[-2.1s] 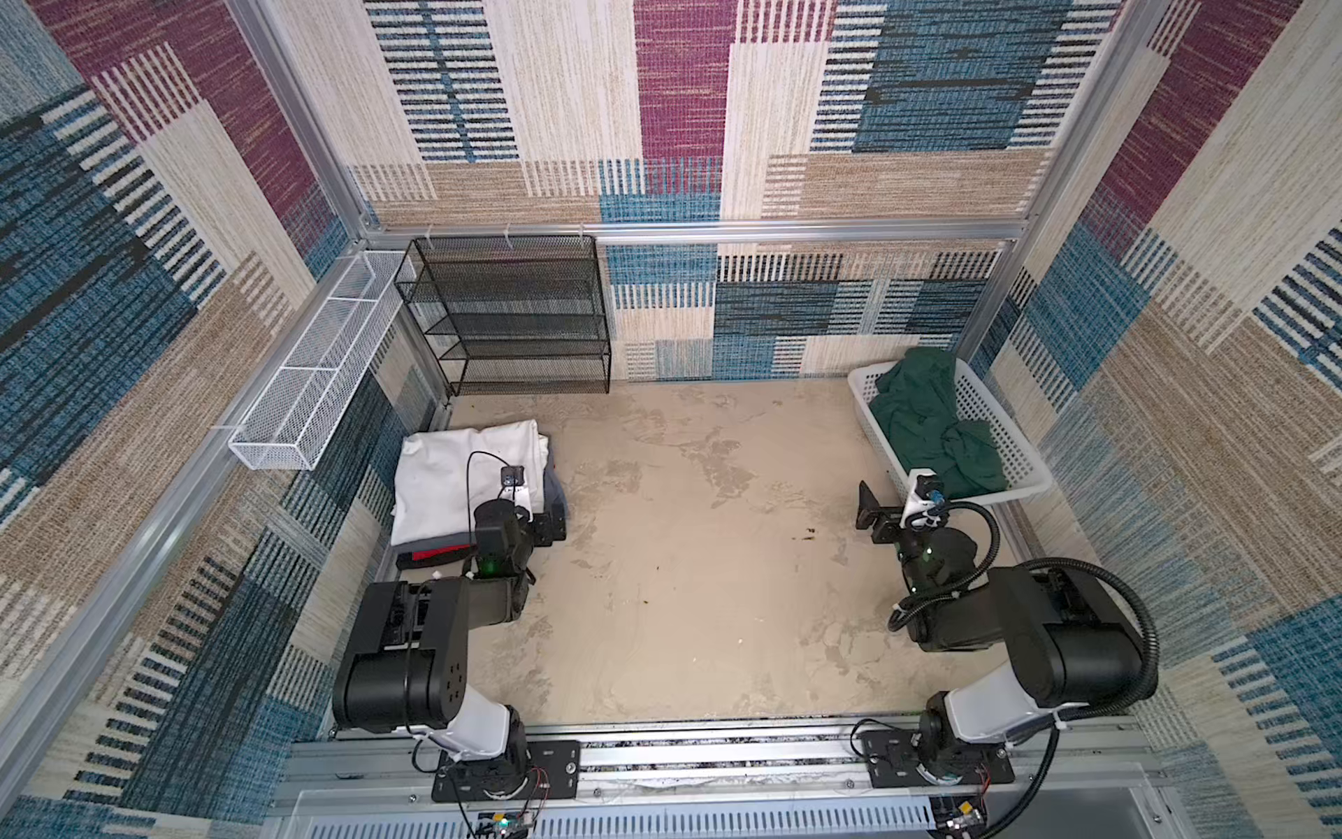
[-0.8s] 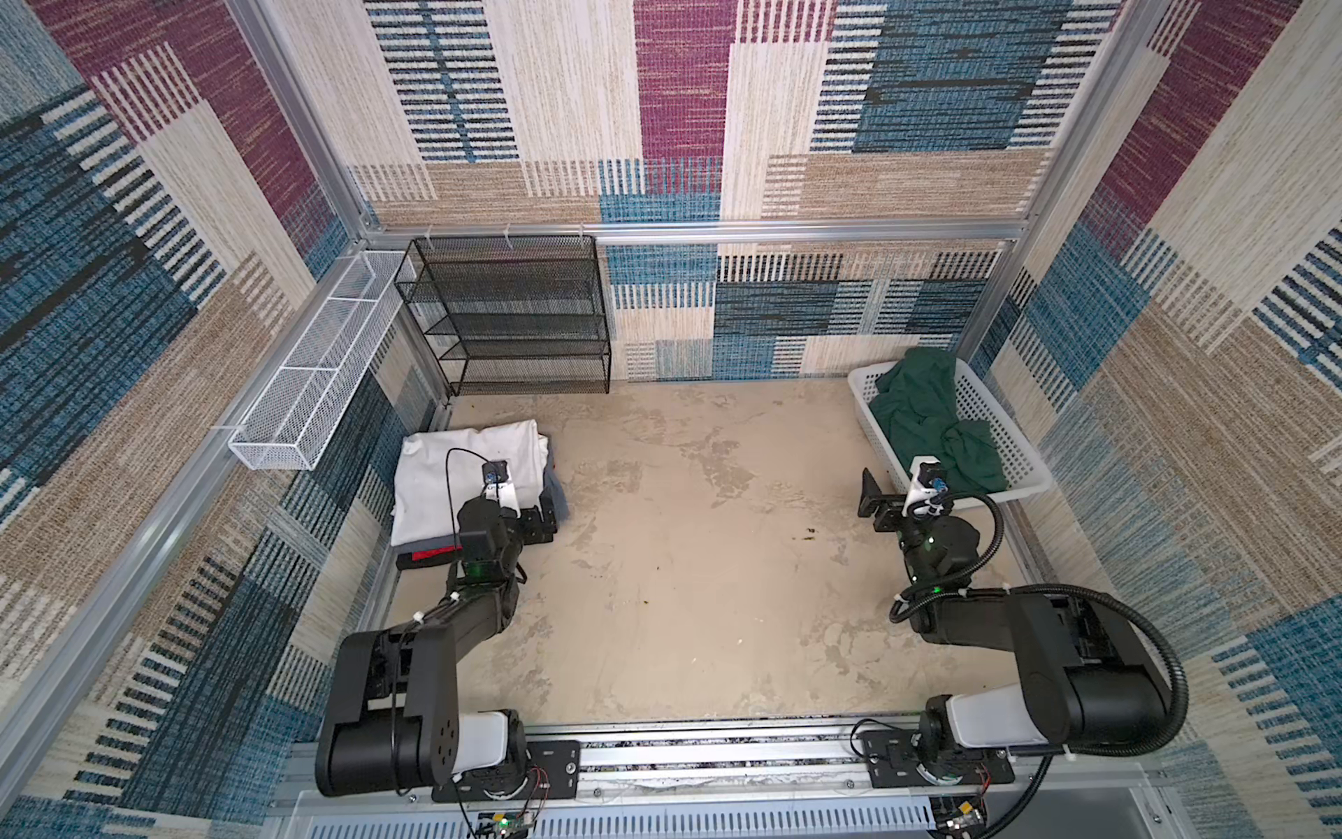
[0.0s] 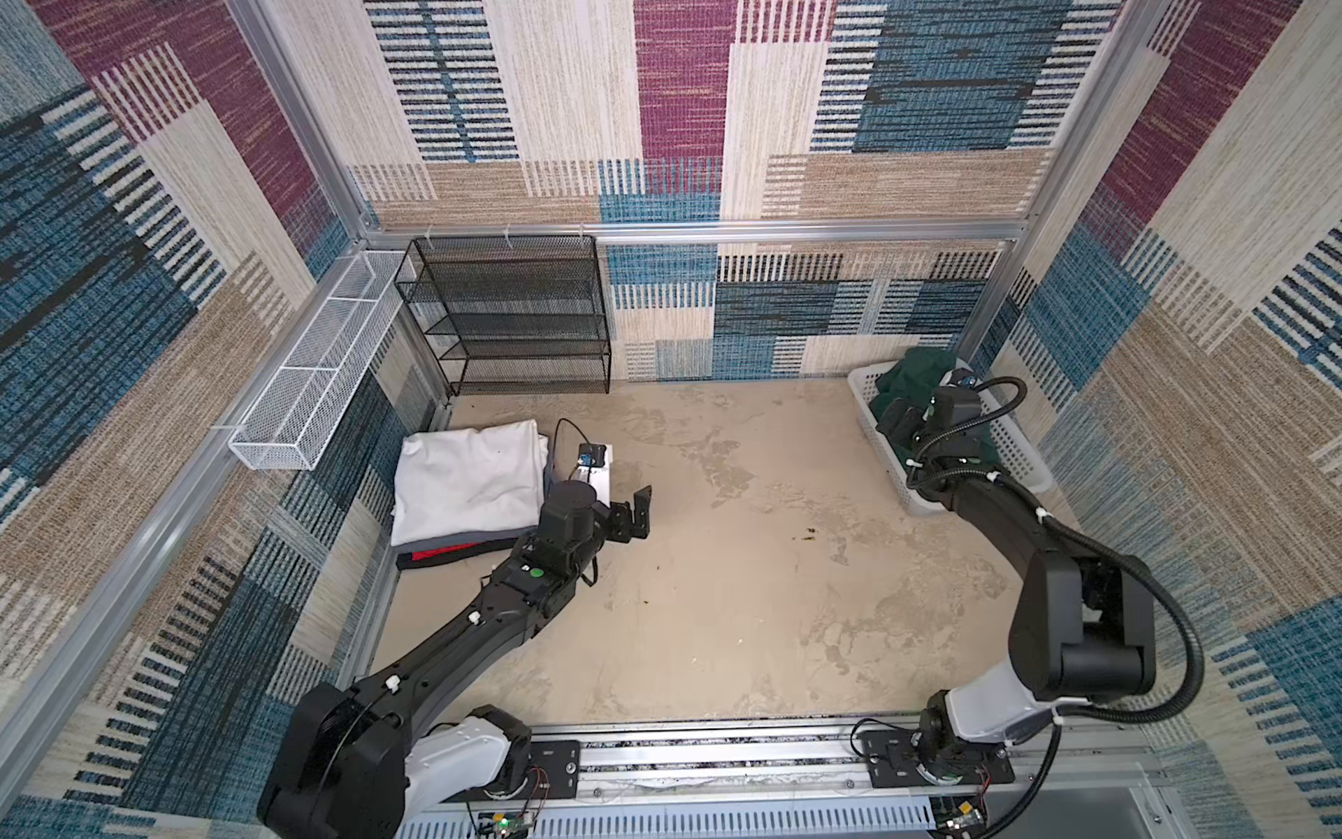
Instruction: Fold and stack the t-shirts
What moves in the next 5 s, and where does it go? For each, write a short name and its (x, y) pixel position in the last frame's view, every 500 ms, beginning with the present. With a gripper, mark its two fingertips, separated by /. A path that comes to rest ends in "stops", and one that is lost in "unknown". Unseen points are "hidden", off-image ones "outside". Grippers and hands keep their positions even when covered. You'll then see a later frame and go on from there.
dark green t-shirt: (933, 424) (931, 426) (933, 426) (916, 407) (904, 417) (853, 405) (774, 433) (725, 461) (699, 478) (706, 472) (696, 423)
white plastic laundry basket: (948, 436) (948, 436) (950, 434) (933, 422) (914, 436) (927, 435) (924, 433) (884, 445) (841, 466) stops
left gripper: (572, 482)/(648, 487) (585, 482)/(661, 489) (587, 485)/(661, 493) (581, 487)/(654, 493) (579, 491)/(652, 497) (560, 487)/(636, 489) (529, 491)/(609, 488) (535, 502)/(609, 499) (575, 506)/(640, 508) (623, 481)/(657, 484) (614, 404)/(624, 406)
right gripper: (885, 415)/(944, 411) (897, 417)/(944, 415) (914, 430)/(933, 428) (918, 428)/(927, 426) (904, 401)/(912, 399) (839, 368)/(847, 364) (719, 408)/(726, 402) (672, 438)/(686, 430) (733, 424)/(766, 412) (807, 458)/(848, 450) (853, 464)/(872, 459)

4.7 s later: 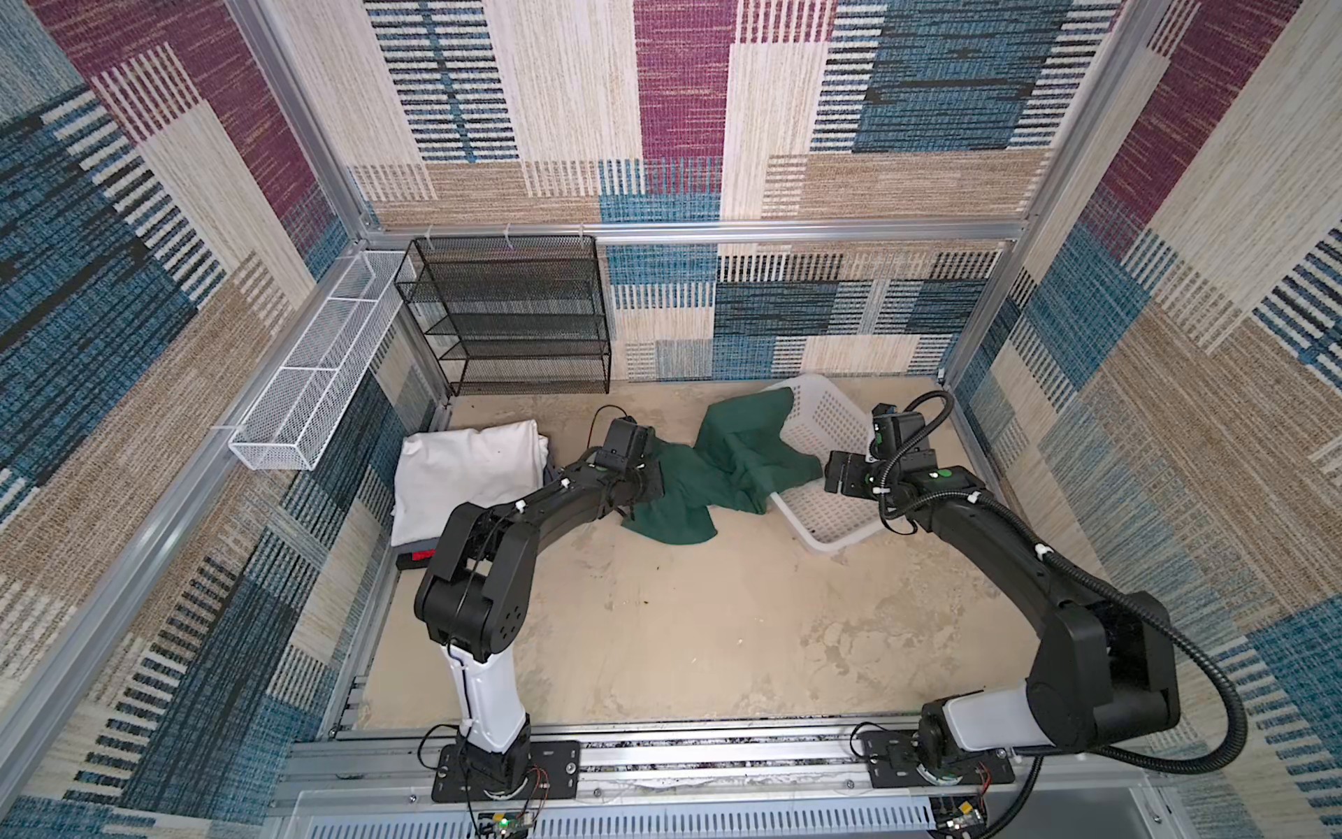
dark green t-shirt: (709, 468) (690, 401) (594, 458) (576, 492) (582, 497) stops
white plastic laundry basket: (841, 466) (851, 468) (885, 471) (891, 472) (891, 469) (892, 466) (916, 489) (940, 477) (946, 435) (950, 413) (950, 413)
left gripper: (646, 474)/(656, 476) (598, 369)/(608, 371) (521, 388)/(531, 389) (542, 411)/(553, 411) (563, 424)/(574, 424) (571, 428)/(582, 428) (576, 436)/(586, 436) stops
right gripper: (826, 466)/(864, 459) (866, 464)/(876, 459) (892, 439)/(901, 435) (840, 429)/(879, 423) (821, 488)/(862, 475) (825, 507)/(848, 498) (824, 486)/(836, 481) (822, 438)/(834, 433) (824, 396)/(845, 392) (810, 386)/(844, 380) (738, 457)/(764, 444)

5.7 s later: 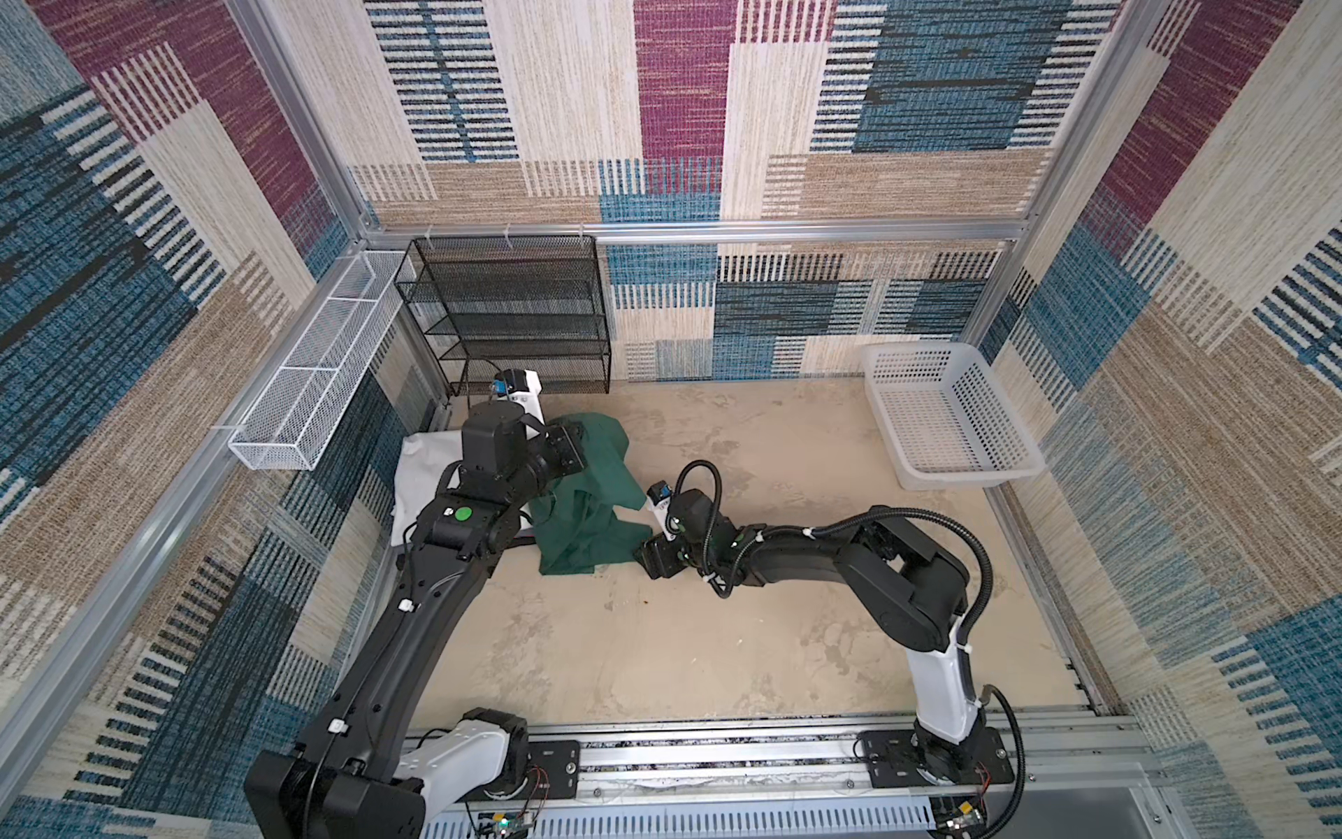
dark green t-shirt: (585, 497) (579, 497) (652, 499) (667, 524) (667, 524) (671, 522) (678, 521) (699, 528) stops
left gripper: (564, 430)/(575, 430) (554, 432)/(564, 432) (562, 480)/(572, 480) (579, 514)/(591, 514) (562, 571)/(627, 581) (624, 572)/(667, 586) (642, 562)/(662, 569) (634, 546)/(660, 555) (655, 556)/(693, 576) (667, 558)/(697, 584) (675, 555)/(699, 579)
right gripper: (637, 558)/(652, 533) (640, 543)/(646, 535) (767, 464)/(774, 457) (797, 451)/(803, 445) (807, 457)/(814, 451) (821, 469)/(828, 462) (833, 472)/(840, 466) (837, 464)/(852, 454) (823, 469)/(848, 454) (825, 486)/(850, 470) (831, 505)/(856, 486)

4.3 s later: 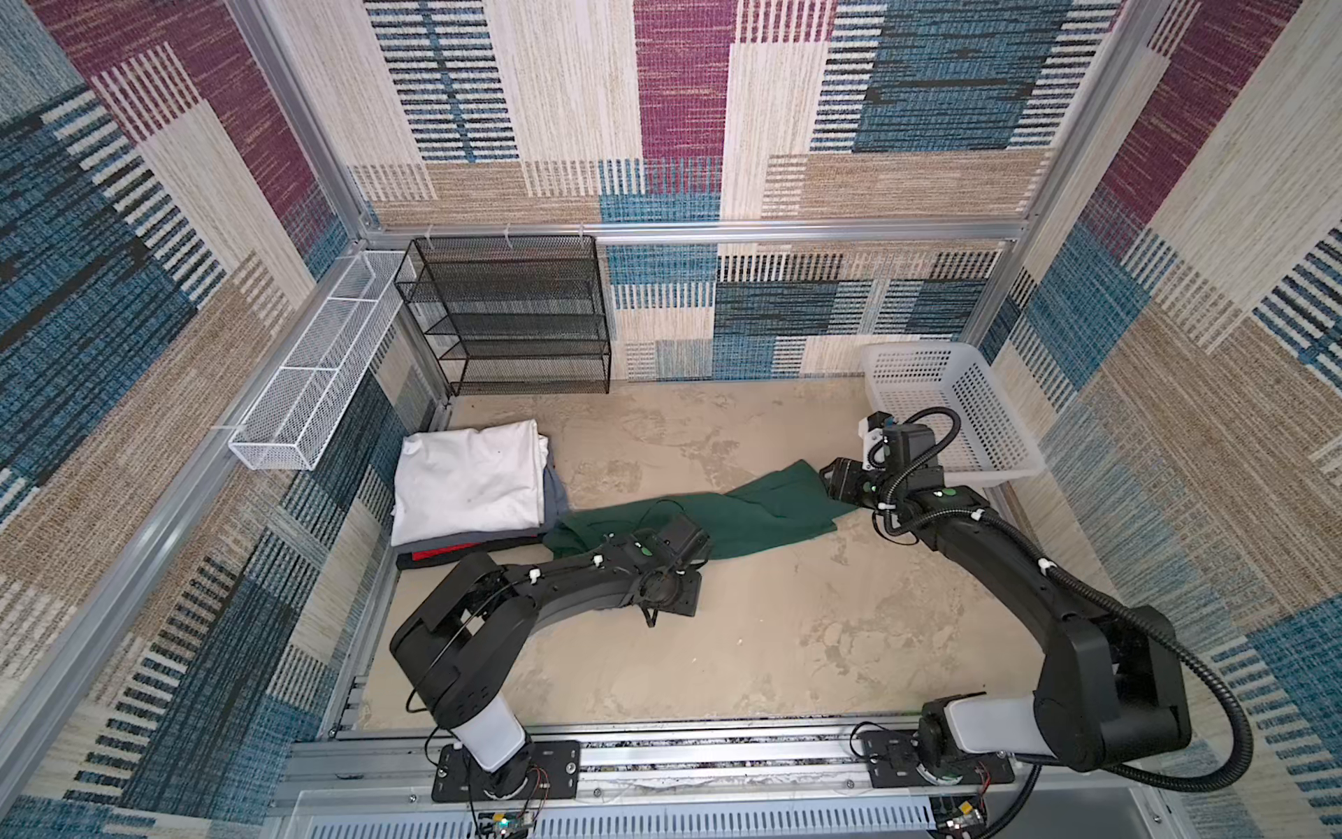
dark green t-shirt: (696, 531) (696, 531) (699, 531) (700, 531) (698, 532) (693, 534) (690, 535) (705, 522) (719, 487) (734, 446) (755, 468)
left gripper: (665, 560)/(698, 585) (671, 556)/(696, 581) (681, 555)/(704, 576) (685, 556)/(703, 571) (662, 553)/(674, 561) (640, 546)/(651, 550) (628, 532)/(638, 535) (598, 488)/(609, 490) (586, 412)/(596, 414) (593, 381)/(604, 385) (615, 418)/(625, 424)
right gripper: (822, 476)/(847, 461) (830, 501)/(856, 482) (832, 510)/(856, 491) (834, 516)/(856, 498) (836, 517)/(851, 504) (836, 516)/(845, 507) (844, 501)/(851, 495) (878, 452)/(887, 448) (879, 404)/(888, 399) (905, 374)/(914, 370) (956, 395)/(967, 391)

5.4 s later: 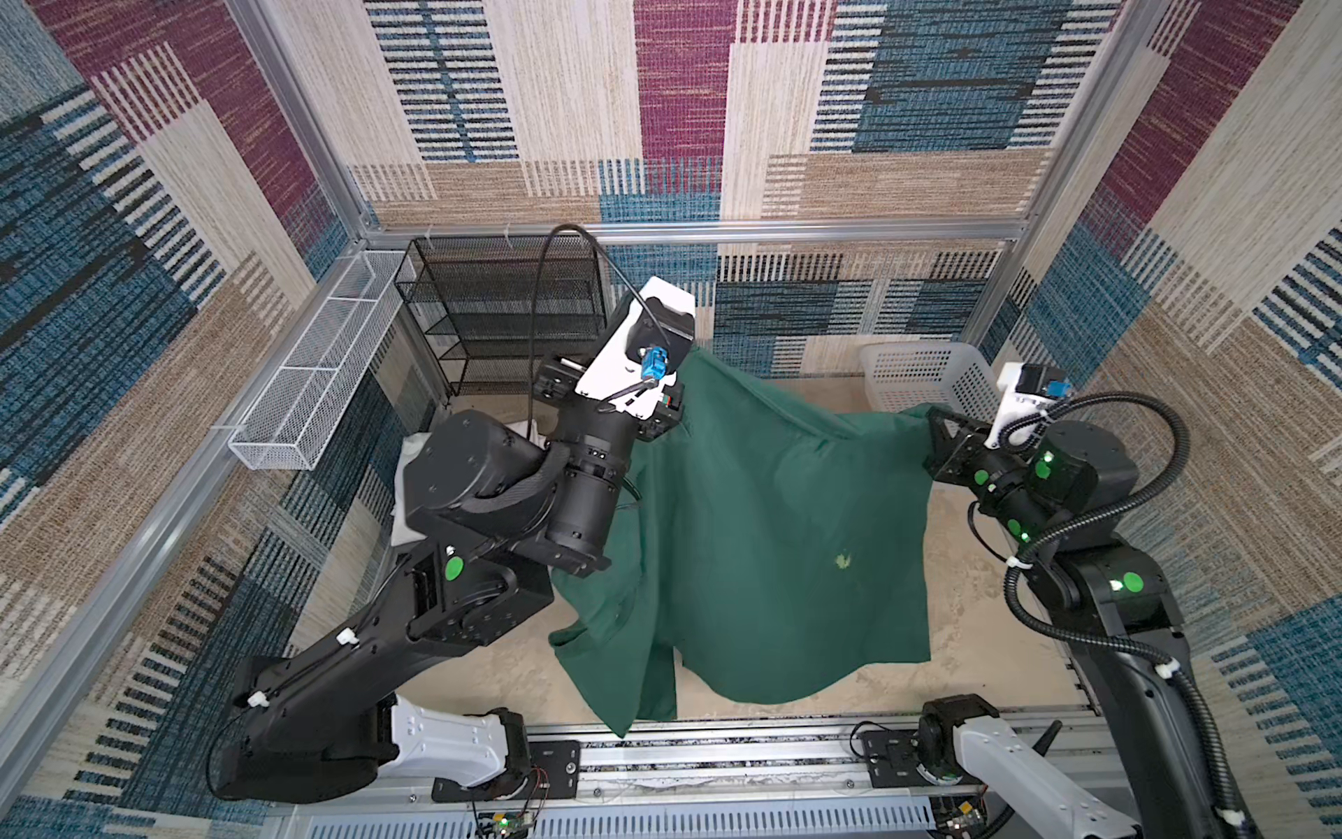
dark green t-shirt: (755, 541) (731, 553) (733, 545) (733, 541) (734, 541) (735, 539) (737, 533) (729, 539) stops
left gripper: (671, 369)/(681, 375) (637, 396)/(648, 400) (644, 392)/(653, 394) (624, 444)/(648, 448) (599, 520)/(639, 526) (602, 559)/(630, 566) (606, 562)/(617, 568) (569, 562)/(580, 563) (528, 555)/(554, 551) (522, 524)/(570, 519) (535, 494)/(587, 493)
right gripper: (929, 419)/(939, 415) (870, 452)/(878, 448) (835, 445)/(845, 436) (819, 463)/(835, 451) (814, 496)/(831, 482) (814, 511)/(825, 499) (816, 505)/(825, 494) (827, 505)/(835, 495) (838, 508)/(847, 496) (838, 489)/(850, 472) (832, 465)/(847, 445)

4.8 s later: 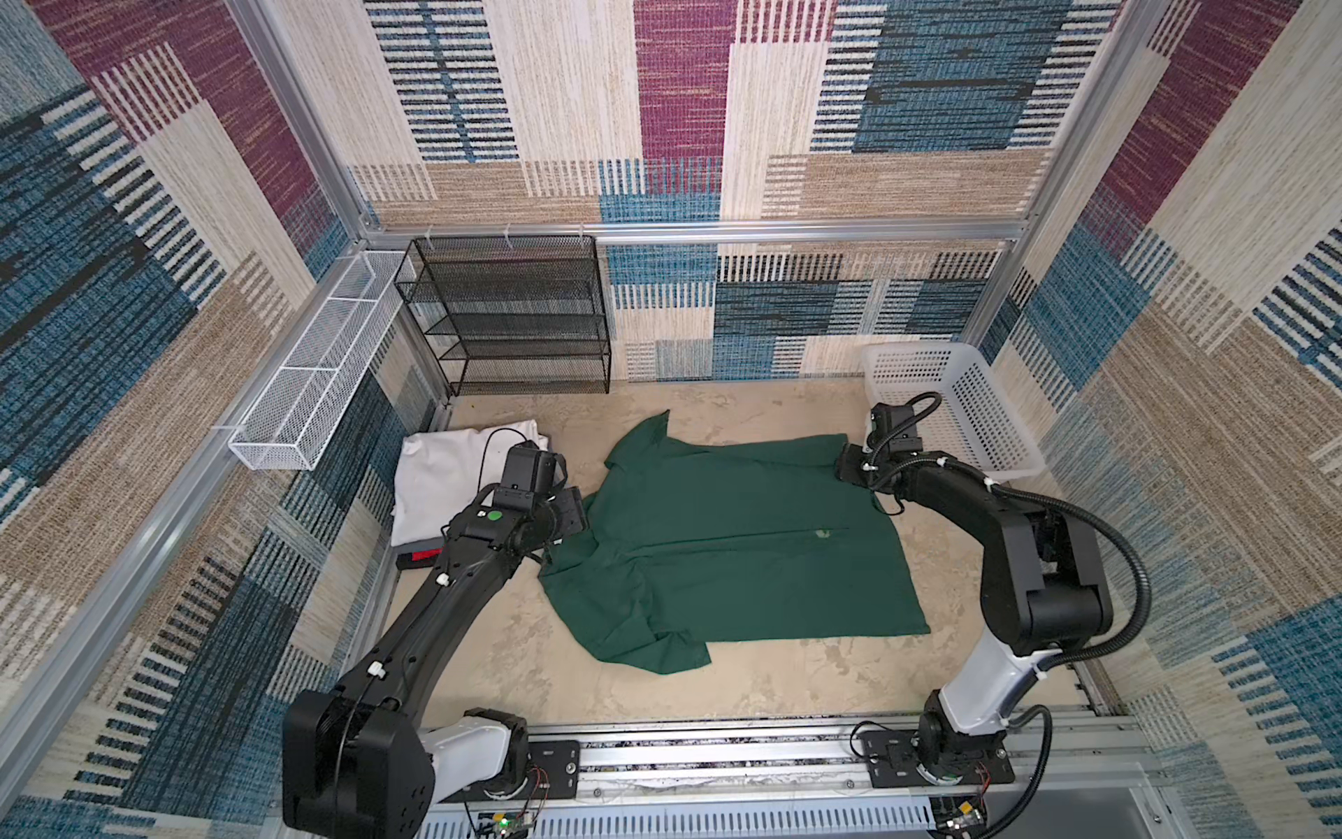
left gripper: (528, 499)/(581, 497) (543, 489)/(593, 489) (545, 489)/(598, 489) (553, 472)/(604, 471) (561, 456)/(610, 454) (585, 439)/(627, 438) (615, 440)/(651, 443) (636, 444)/(656, 448) (638, 443)/(648, 446) (632, 421)/(641, 423) (633, 395)/(641, 397)
right gripper: (837, 468)/(851, 447) (826, 461)/(843, 443) (832, 457)/(841, 449) (832, 443)/(840, 436) (831, 429)/(839, 423) stops

